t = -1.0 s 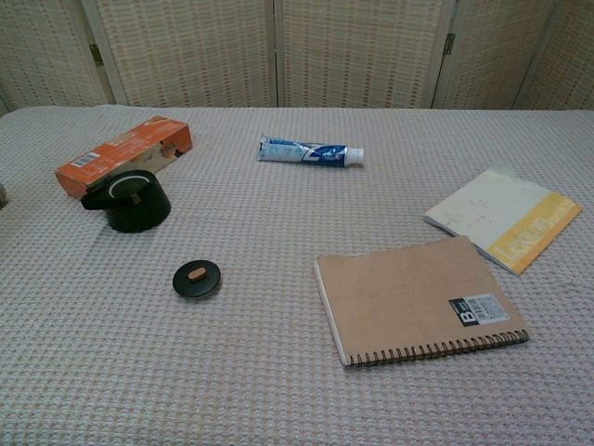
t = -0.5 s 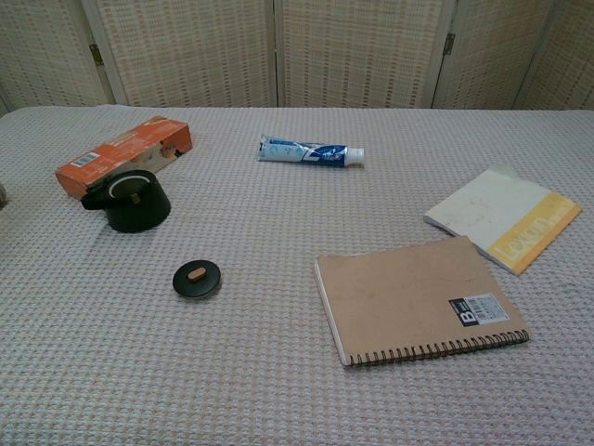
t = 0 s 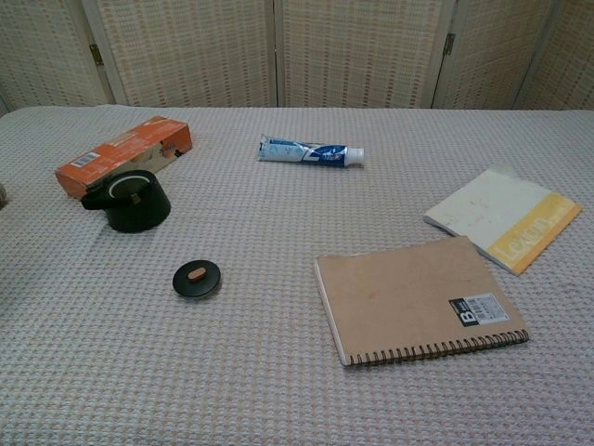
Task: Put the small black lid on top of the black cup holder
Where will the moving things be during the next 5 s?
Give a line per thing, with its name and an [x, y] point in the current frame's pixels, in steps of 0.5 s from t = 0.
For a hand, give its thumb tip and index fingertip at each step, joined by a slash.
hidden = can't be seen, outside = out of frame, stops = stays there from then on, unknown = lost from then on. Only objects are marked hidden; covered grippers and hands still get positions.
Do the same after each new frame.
small black round lid with tan knob: [197, 279] [197, 279] [197, 279] [197, 279] [197, 279] [195, 281] [192, 282] [186, 258] [152, 169] [138, 157] [126, 164]
five-fingered robot hand: outside [30, 227]/[76, 164] [110, 267]/[171, 206] [160, 289]/[224, 234] [170, 299]/[220, 254] [177, 303]/[216, 265] [180, 304]/[205, 268] [175, 282]/[189, 242] [140, 189]/[151, 156] [129, 173]/[136, 146] [114, 180]/[123, 154]

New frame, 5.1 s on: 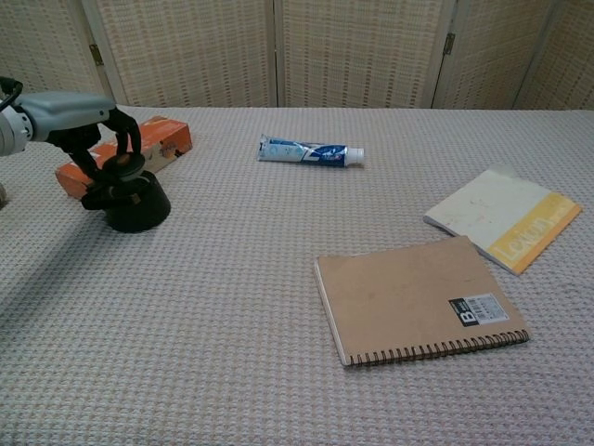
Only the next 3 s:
small black round lid with tan knob: [123, 166] [125, 171] [124, 173] [125, 177] [129, 184] stops
five-fingered robot hand: [111, 182]/[121, 157] [112, 185]/[123, 160] [111, 188]/[121, 163] [112, 187]/[123, 163] [115, 182]/[127, 158] [113, 159]/[121, 133] [84, 117]/[87, 89]

